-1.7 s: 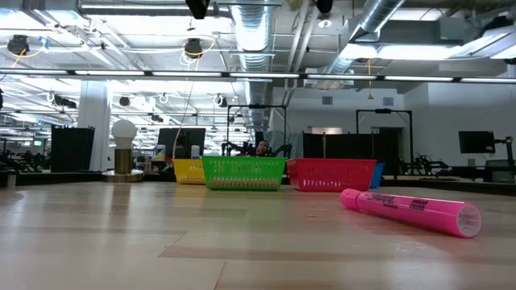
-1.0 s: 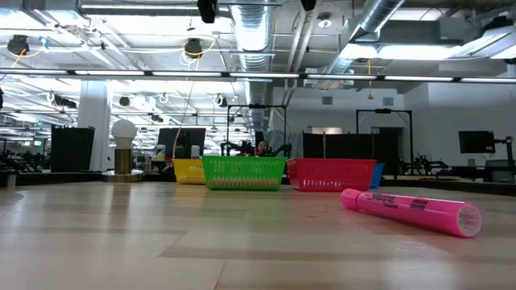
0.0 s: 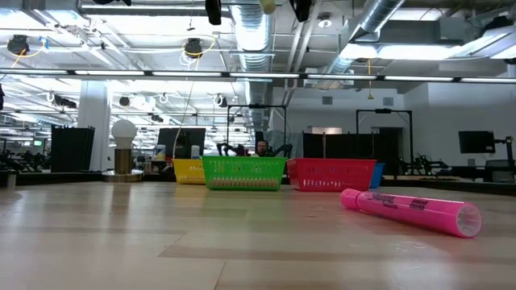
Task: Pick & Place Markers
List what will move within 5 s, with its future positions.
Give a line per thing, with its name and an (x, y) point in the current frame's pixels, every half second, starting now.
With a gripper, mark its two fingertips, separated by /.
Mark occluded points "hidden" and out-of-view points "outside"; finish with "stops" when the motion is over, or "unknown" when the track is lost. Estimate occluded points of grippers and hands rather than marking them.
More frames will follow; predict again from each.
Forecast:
yellow highlighter: (265, 2) (263, 5) (256, 23) (241, 62) (229, 99) (236, 135) (238, 146) (238, 149) hidden hidden hidden
robot's left gripper: outside outside outside (252, 49)/(254, 45) (243, 77)/(245, 74) (262, 125)/(263, 124) (265, 126)/(266, 125) (262, 144)/(262, 143) (263, 143)/(264, 142) (266, 134)/(267, 132) (269, 53)/(272, 45)
robot's right gripper: outside outside (285, 1)/(283, 26) (351, 14)/(337, 32) (362, 8)/(355, 27) outside/(368, 19) outside/(370, 21) outside/(370, 20) outside/(370, 20) outside/(370, 20) outside/(371, 17)

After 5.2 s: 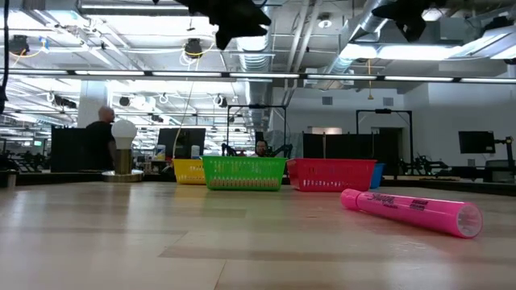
robot's left gripper: (267, 34)/(269, 25) (269, 27)/(271, 16) (253, 28)/(253, 17) (207, 24)/(204, 11) (192, 40)/(189, 28) (191, 47)/(187, 35) (191, 46)/(187, 34) (191, 45)/(188, 34) (191, 45)/(188, 33) (189, 52)/(186, 40) (189, 52)/(186, 41)
robot's right gripper: outside/(372, 14) outside outside/(345, 26) (372, 26)/(368, 70) (368, 97)/(383, 138) (354, 111)/(374, 150) (367, 132)/(392, 161) (369, 145)/(398, 163) (366, 193)/(399, 204) (364, 209)/(398, 214) (360, 208)/(393, 215)

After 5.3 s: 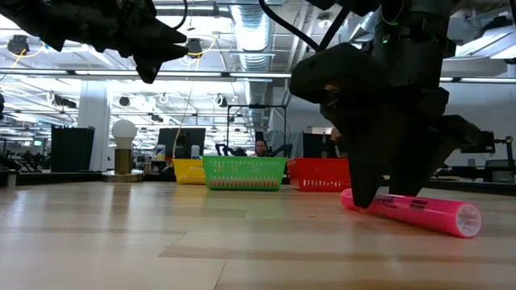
pink highlighter: (413, 212) (431, 210) (302, 95) (235, 43) (230, 31) (226, 19) (226, 17) (227, 22) (227, 25) (226, 29) (224, 50)
robot's left gripper: (189, 52)/(186, 41) (190, 51)/(186, 40) (190, 48)/(187, 36) (196, 34)/(192, 10) (200, 33)/(198, 0) (225, 33)/(225, 1) (231, 32)/(231, 3) (231, 19)/(230, 11) (230, 20)/(230, 13) (230, 22)/(230, 14) (230, 30)/(231, 24)
robot's right gripper: (363, 209)/(394, 214) (378, 211)/(385, 212) (288, 107)/(294, 111) (228, 38)/(231, 43) (218, 11)/(220, 18) (219, 11)/(220, 18) (218, 8)/(220, 15) (218, 10)/(220, 18) outside/(221, 24) (232, 31)/(238, 60) (272, 49)/(279, 70)

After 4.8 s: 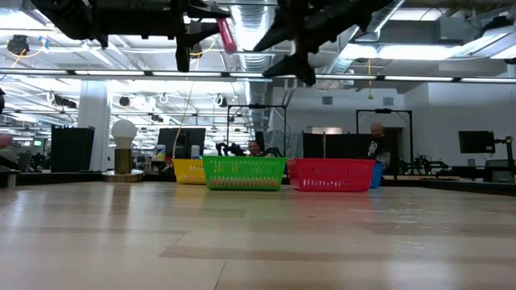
pink highlighter: (225, 31) (222, 79) (242, 126) (236, 133) (242, 140) hidden hidden hidden hidden hidden hidden
robot's left gripper: (231, 24)/(231, 17) (234, 57)/(235, 53) (261, 106)/(262, 105) (256, 116)/(257, 115) (254, 129)/(255, 129) (254, 130)/(255, 130) (252, 130)/(254, 131) (235, 54)/(240, 45) (180, 19)/(181, 5) (146, 15)/outside (146, 38)/(140, 22)
robot's right gripper: (253, 50)/(260, 74) (298, 49)/(307, 67) (307, 58)/(316, 74) (309, 59)/(318, 74) (309, 59)/(318, 74) (309, 59)/(318, 74) (309, 58)/(318, 74) (310, 59)/(318, 73) (342, 24)/(348, 39) (387, 24)/(389, 44) (407, 28)/(407, 51)

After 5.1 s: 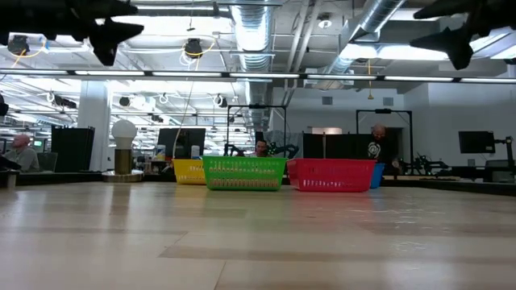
robot's left gripper: (146, 31)/(139, 16) (145, 36)/(137, 20) (137, 49)/(127, 34) (138, 63)/(129, 50) (138, 63)/(128, 50) (138, 62)/(128, 49) (138, 62)/(128, 49) (137, 60)/(126, 47) stops
robot's right gripper: (411, 21)/(408, 45) (422, 27)/(415, 52) (414, 56)/(409, 78) (410, 65)/(404, 85) (411, 77)/(406, 95) stops

